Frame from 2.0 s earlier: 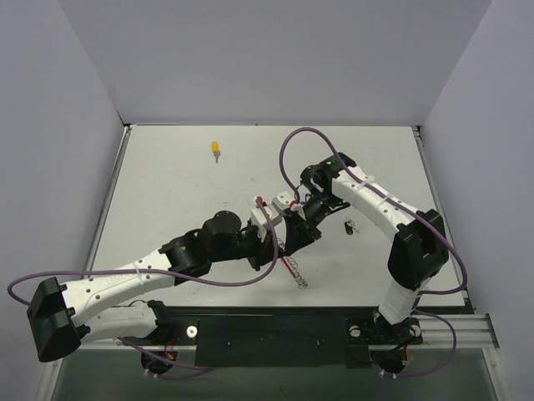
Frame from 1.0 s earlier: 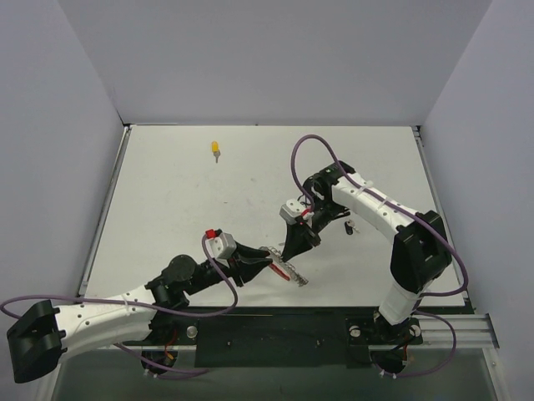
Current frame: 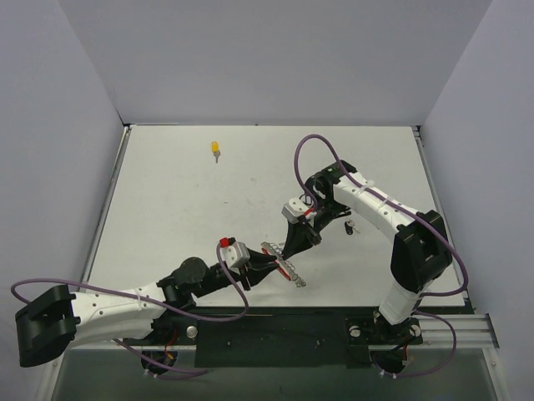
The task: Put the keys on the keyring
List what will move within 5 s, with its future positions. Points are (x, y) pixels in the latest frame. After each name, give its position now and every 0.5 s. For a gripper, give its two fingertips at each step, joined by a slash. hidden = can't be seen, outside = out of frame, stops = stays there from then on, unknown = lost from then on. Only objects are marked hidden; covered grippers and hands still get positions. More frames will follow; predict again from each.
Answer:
robot's left gripper: (276, 257)/(279, 264) (279, 257)/(281, 262) (280, 259)/(282, 262) (279, 256)/(280, 259) stops

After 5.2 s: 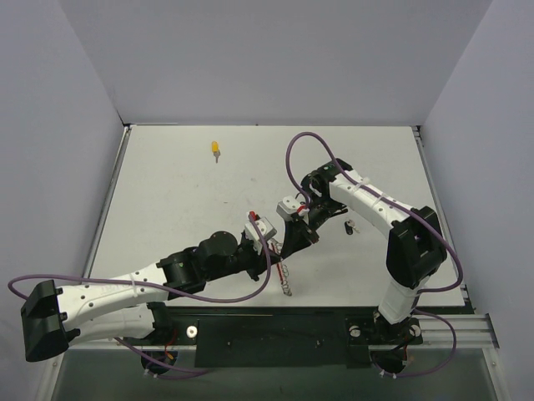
robot's left gripper: (280, 256)/(280, 256) (279, 255)/(279, 255) (278, 255)/(278, 255) (273, 247)/(278, 253) (265, 255)/(271, 264) (272, 255)/(277, 264) (276, 259)/(279, 263) (277, 259)/(278, 261) (277, 256)/(278, 258) (277, 257)/(277, 257) (271, 251)/(271, 251)
robot's right gripper: (282, 258)/(280, 256) (281, 256)/(280, 254) (281, 256)/(279, 254) (281, 256)/(279, 254) (281, 256)/(279, 254) (280, 257)/(279, 255) (280, 257)/(279, 255) (280, 257)/(279, 255) (280, 257)/(279, 255) (283, 258)/(277, 252) (291, 253)/(284, 243)

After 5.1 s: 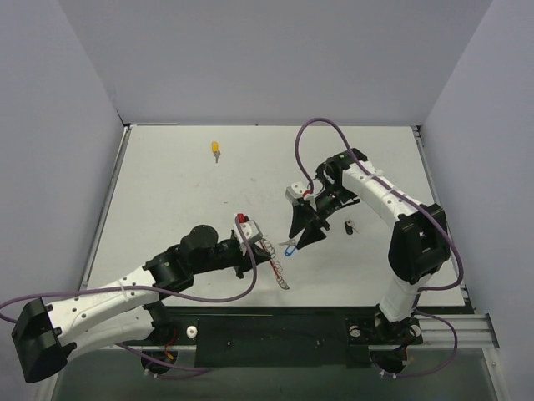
red keyring with metal loops: (274, 263) (273, 269) (270, 263) (265, 256) (259, 255) (253, 256) stops
robot's left gripper: (270, 256)/(270, 256) (272, 265)/(272, 265) (273, 265)/(273, 265) (259, 236)/(259, 236) (253, 243)/(253, 243) stops
robot's right gripper: (297, 247)/(290, 238) (303, 242)/(297, 232) (313, 239)/(310, 230) (358, 210)/(370, 198) (353, 210)/(363, 206) (348, 213)/(356, 211) (347, 219)/(353, 217) (348, 219)/(353, 217) (348, 222)/(352, 221) stops

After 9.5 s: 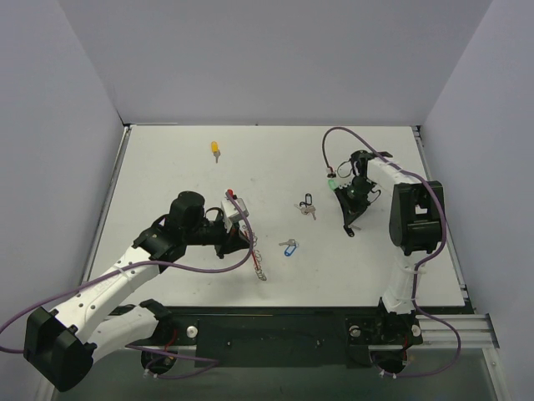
robot's right gripper: (346, 225)/(348, 224) (348, 222)/(349, 221) (348, 230)/(350, 228) (346, 233)/(348, 232) (346, 233)/(348, 232) (345, 231)/(350, 228) (350, 238)/(356, 232) (345, 232)/(350, 227) (345, 232)/(349, 228) stops

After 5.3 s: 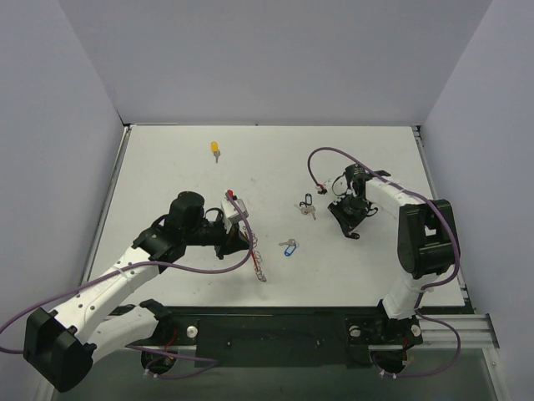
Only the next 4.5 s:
red keyring with metal loops: (255, 255) (255, 255) (255, 255) (255, 255) (257, 253) (260, 251) (272, 254) (284, 258) stops
key with black tag: (351, 234) (351, 234) (351, 234) (351, 234) (345, 232) (335, 228) (321, 234) (311, 246) (305, 251) (300, 255)
robot's left gripper: (251, 245)/(251, 245) (251, 245)/(251, 245) (251, 245)/(251, 245) (251, 245)/(251, 245) (251, 245)/(251, 245) (253, 245)/(253, 245) (275, 241)/(275, 241) (280, 255)/(280, 255) (281, 250)/(281, 250) (284, 249)/(284, 249)
robot's right gripper: (345, 233)/(348, 230) (345, 234)/(347, 231) (345, 233)/(347, 231) (345, 233)/(347, 231) (345, 233)/(347, 231) (336, 225)/(337, 223) (313, 232)/(312, 229) (313, 244)/(311, 241) (307, 255)/(305, 253) (302, 251)/(301, 248)

